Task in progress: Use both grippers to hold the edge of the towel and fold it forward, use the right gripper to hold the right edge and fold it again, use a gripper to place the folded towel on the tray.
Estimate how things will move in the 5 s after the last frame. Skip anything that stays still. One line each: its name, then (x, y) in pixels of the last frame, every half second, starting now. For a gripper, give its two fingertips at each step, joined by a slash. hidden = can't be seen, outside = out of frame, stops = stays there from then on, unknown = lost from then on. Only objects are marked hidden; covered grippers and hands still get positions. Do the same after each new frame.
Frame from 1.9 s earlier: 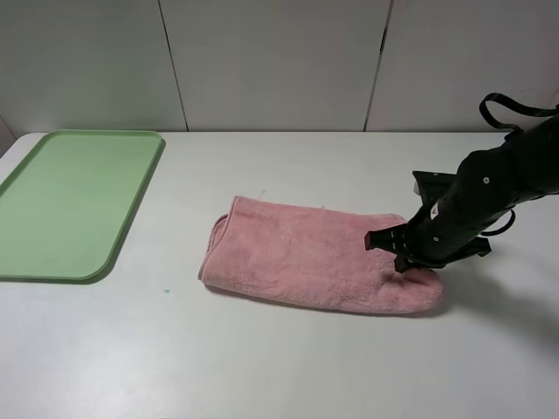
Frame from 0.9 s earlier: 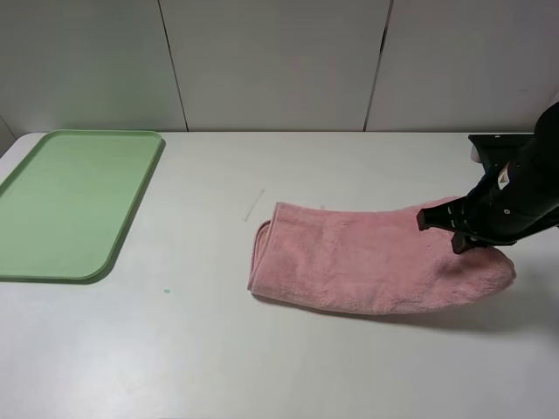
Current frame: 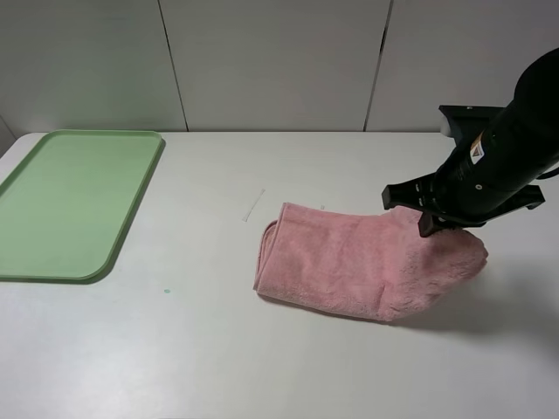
pink towel: (364, 259) (353, 258) (341, 258) (329, 259) stops
right gripper: (422, 236)/(426, 240) (397, 237)/(402, 242) (373, 239)/(377, 244) (349, 242)/(354, 246) (337, 247)/(342, 250) (323, 242)/(341, 247) (304, 232)/(345, 242) (288, 225)/(347, 237) (294, 221)/(352, 229) (321, 213)/(376, 209) (349, 197)/(390, 200)

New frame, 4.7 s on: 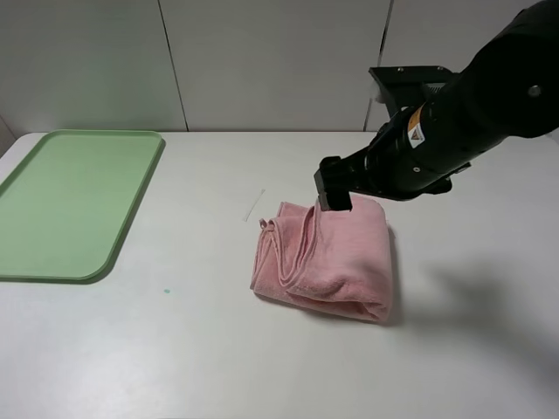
right gripper: (330, 209)/(384, 203) (362, 191)/(396, 199) (452, 203)/(499, 229) (526, 214)/(550, 234) outside outside outside outside outside outside outside

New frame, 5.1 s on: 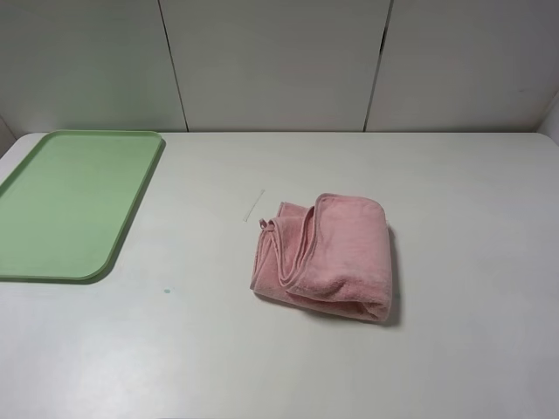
left gripper: outside outside (40, 240)/(0, 260) (134, 239)/(73, 259) (208, 234)/(138, 247) (258, 228)/(188, 232) (295, 238)/(229, 237) (306, 251)/(241, 248) (313, 258)/(252, 254) (316, 257)/(259, 254) (308, 258)/(274, 258)

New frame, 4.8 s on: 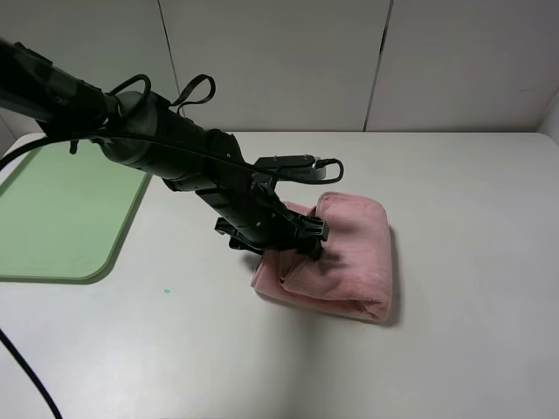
pink towel: (326, 258) (322, 256) (322, 256) (284, 243) (247, 231) (195, 218) (122, 206) (81, 198) (69, 201) (58, 204) (54, 209)
left gripper: (316, 258)/(265, 257) (297, 259)/(288, 261) (296, 259)/(289, 261) (261, 240)/(254, 242) (225, 220)/(218, 222) (176, 204)/(169, 205) (105, 192)/(98, 194) (59, 186)/(52, 188) (48, 190)/(41, 192) (36, 194)/(29, 196) (39, 191)/(13, 194)

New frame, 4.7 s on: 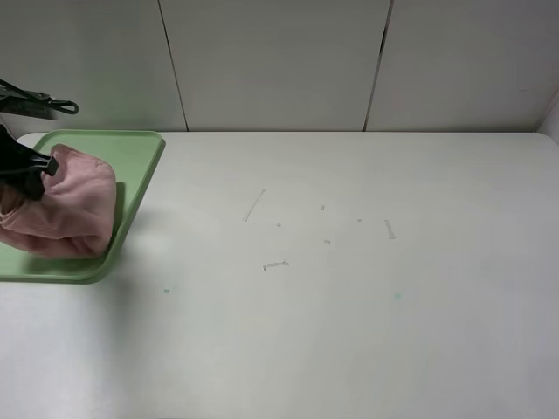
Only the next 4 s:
left gripper: (40, 197)/(17, 199) (39, 187)/(11, 191) (37, 177)/(5, 183) (39, 166)/(0, 173) (40, 176)/(0, 189) outside outside outside outside

